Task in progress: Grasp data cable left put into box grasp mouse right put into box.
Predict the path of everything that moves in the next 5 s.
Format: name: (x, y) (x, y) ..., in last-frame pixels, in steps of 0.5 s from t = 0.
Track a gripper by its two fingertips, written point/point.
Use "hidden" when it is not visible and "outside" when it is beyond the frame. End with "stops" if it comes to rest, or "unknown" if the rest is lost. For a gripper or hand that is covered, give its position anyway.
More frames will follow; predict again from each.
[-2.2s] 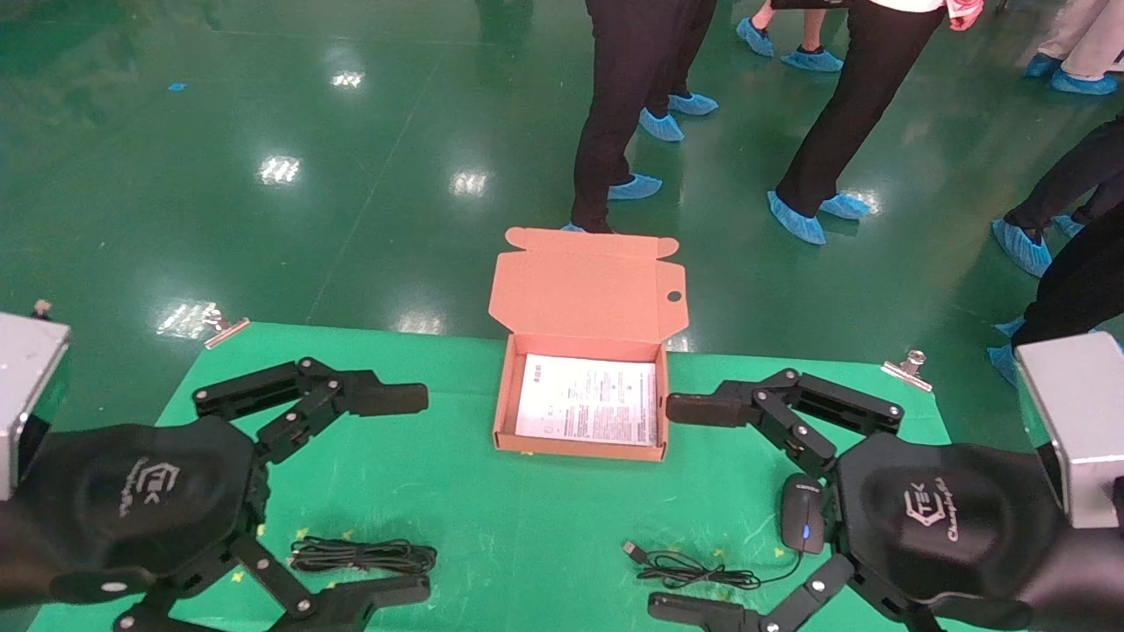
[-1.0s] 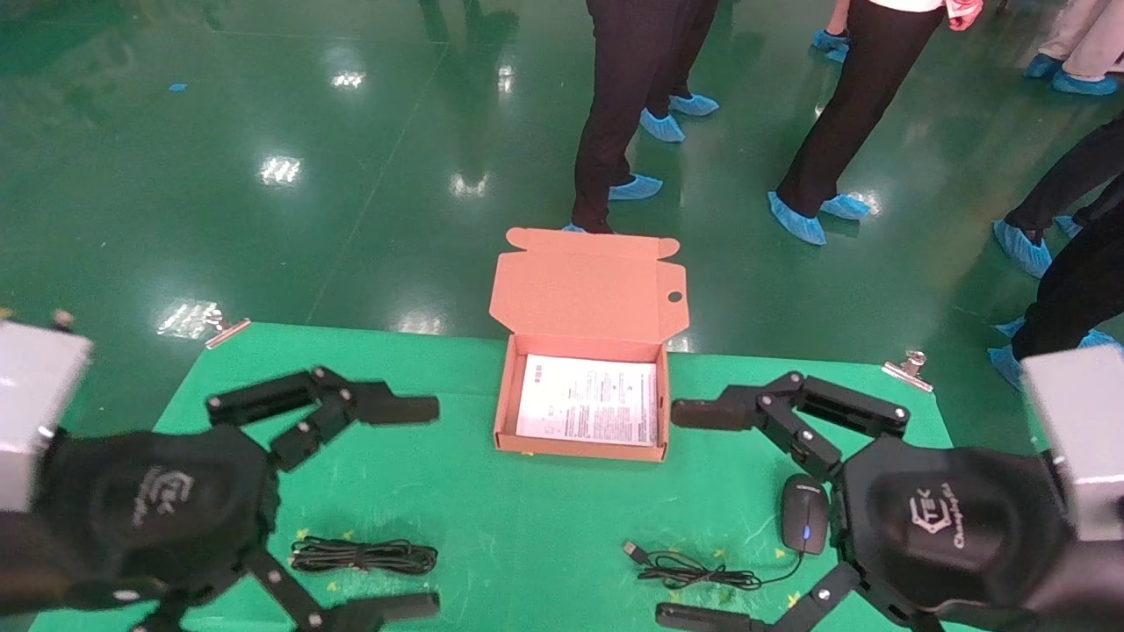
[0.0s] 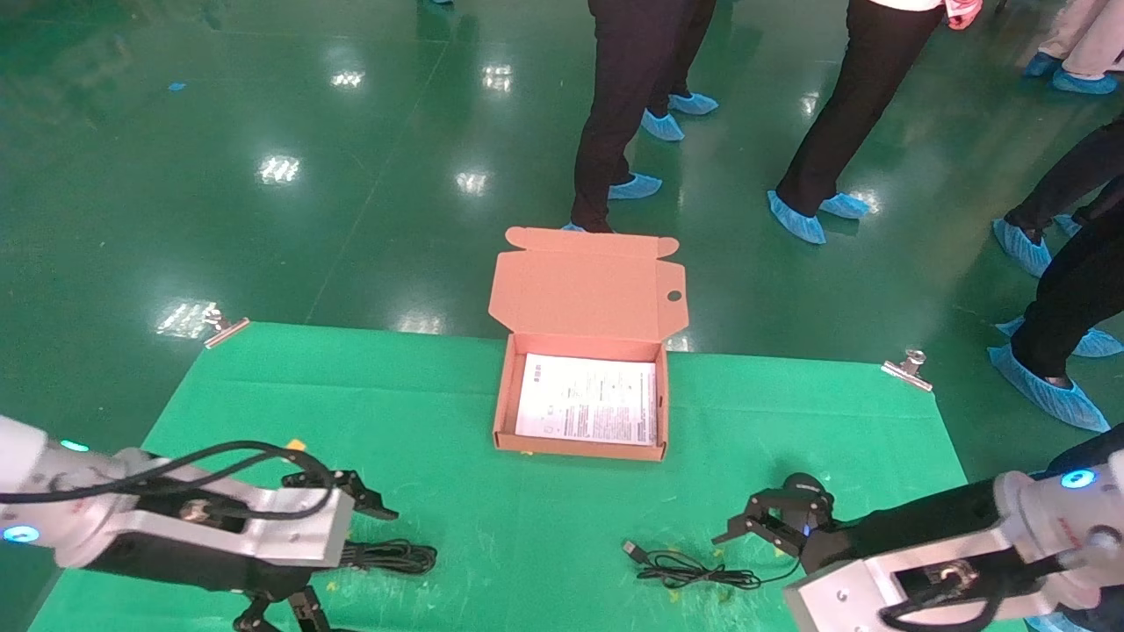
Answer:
coiled black data cable: (362, 557) (362, 557) (362, 557) (362, 557) (362, 557) (362, 557) (362, 557) (363, 556) (364, 555) (358, 455) (383, 368)
black wired mouse: (803, 513) (803, 513) (803, 513) (803, 513) (803, 513) (803, 513) (803, 513) (803, 513) (803, 513) (801, 459) (752, 391)
robot's left gripper: outside/(408, 536) (332, 620)/(360, 536) (335, 605)/(354, 530) (348, 607)/(357, 536) (355, 603)/(360, 534) (356, 599)/(359, 532) (359, 592)/(361, 539) (363, 581)/(364, 553) (362, 570)/(363, 559) (355, 488)/(355, 478) (380, 363)/(380, 354)
robot's right gripper: outside/(709, 542) outside/(753, 559) outside/(738, 557) outside/(716, 562) (749, 623)/(716, 552) (746, 612)/(717, 544) (741, 606)/(717, 551) (732, 593)/(720, 565) (729, 575)/(725, 567) (740, 458)/(739, 453) (706, 294)/(707, 289)

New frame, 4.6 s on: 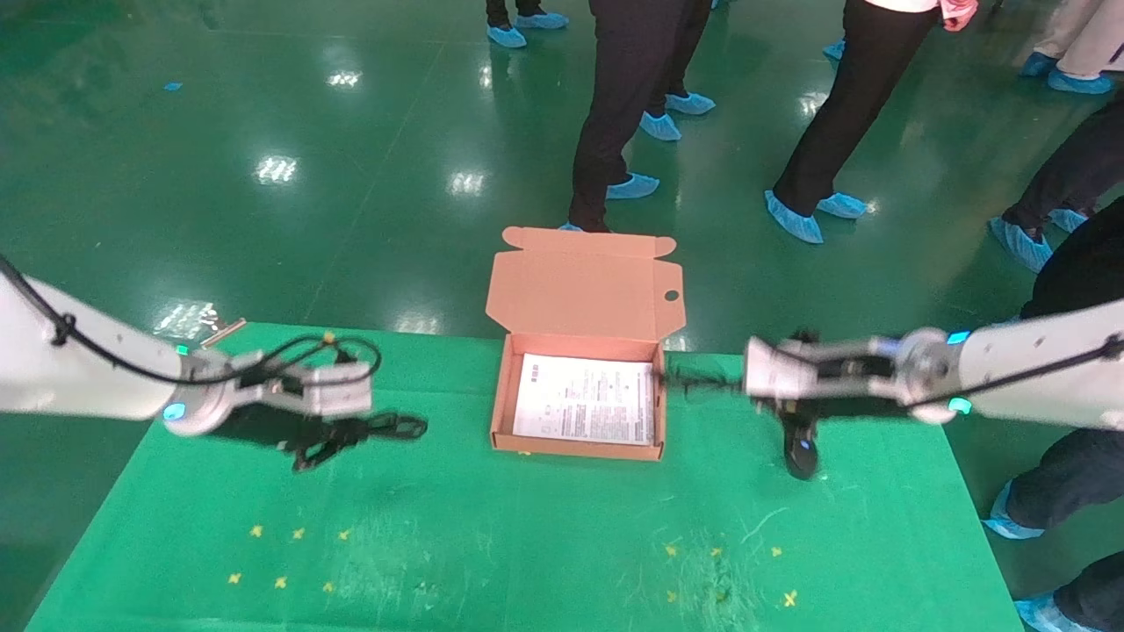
coiled black data cable: (357, 430) (390, 352) (423, 275) (444, 220) (417, 260) (390, 300) (379, 316) (379, 316) (382, 317) (433, 330) (498, 361)
black wired mouse: (801, 446) (740, 378) (679, 309) (626, 263) (602, 307) (578, 351) (555, 390) (549, 417) (552, 420) stops
robot's left gripper: (357, 462)/(357, 452) (391, 340)/(390, 331) (432, 253)/(431, 243) (440, 225)/(439, 215) (426, 258)/(426, 248) (391, 308)/(390, 298) (368, 328)/(367, 318) (367, 328)/(366, 319) (371, 330)/(371, 320) (416, 341)/(416, 332) (504, 347)/(504, 338)
robot's right gripper: (740, 422)/(740, 418) (689, 267)/(690, 262) (613, 169)/(614, 164) (591, 149)/(591, 143) (577, 188)/(578, 183) (554, 258)/(554, 253) (529, 316)/(529, 311) (563, 361)/(564, 357) (581, 379)/(582, 375) (600, 371)/(605, 357) (667, 339)/(682, 301)

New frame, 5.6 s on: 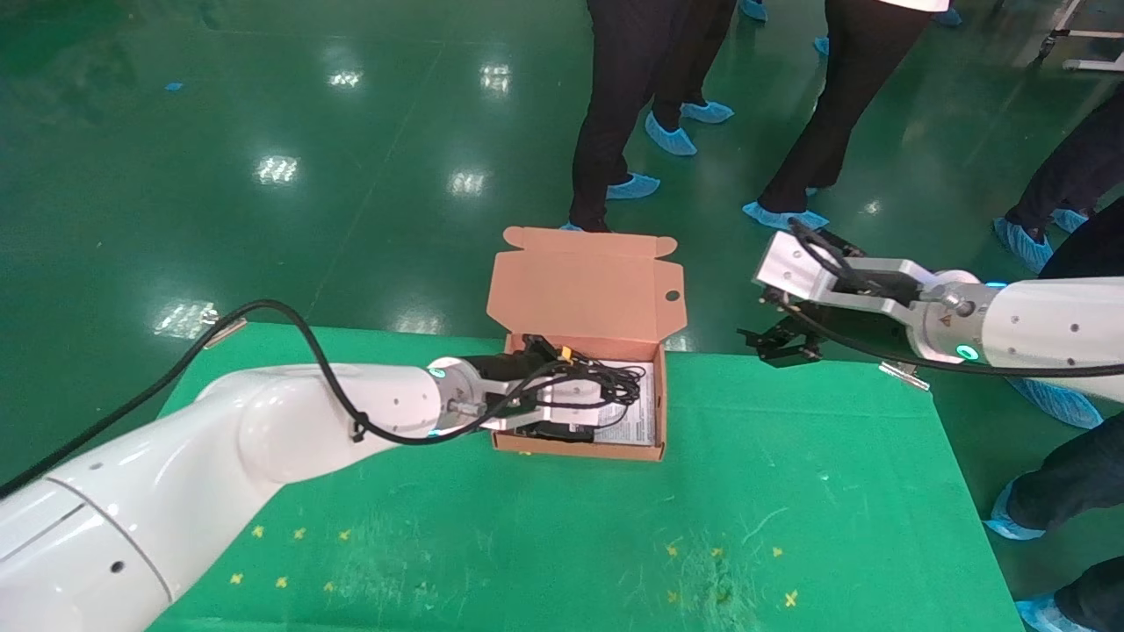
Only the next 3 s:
robot's left gripper: (561, 382)/(562, 373) (577, 391)/(578, 382) (575, 392)/(577, 377) (541, 337)/(541, 295) (507, 295)/(495, 230) (517, 360)/(495, 293) (522, 405)/(495, 334)
robot's right gripper: (737, 331)/(762, 269) (751, 326)/(781, 259) (751, 326)/(781, 259) (748, 281)/(780, 210) (741, 260)/(773, 185) (707, 344)/(739, 276) (665, 418)/(697, 347)

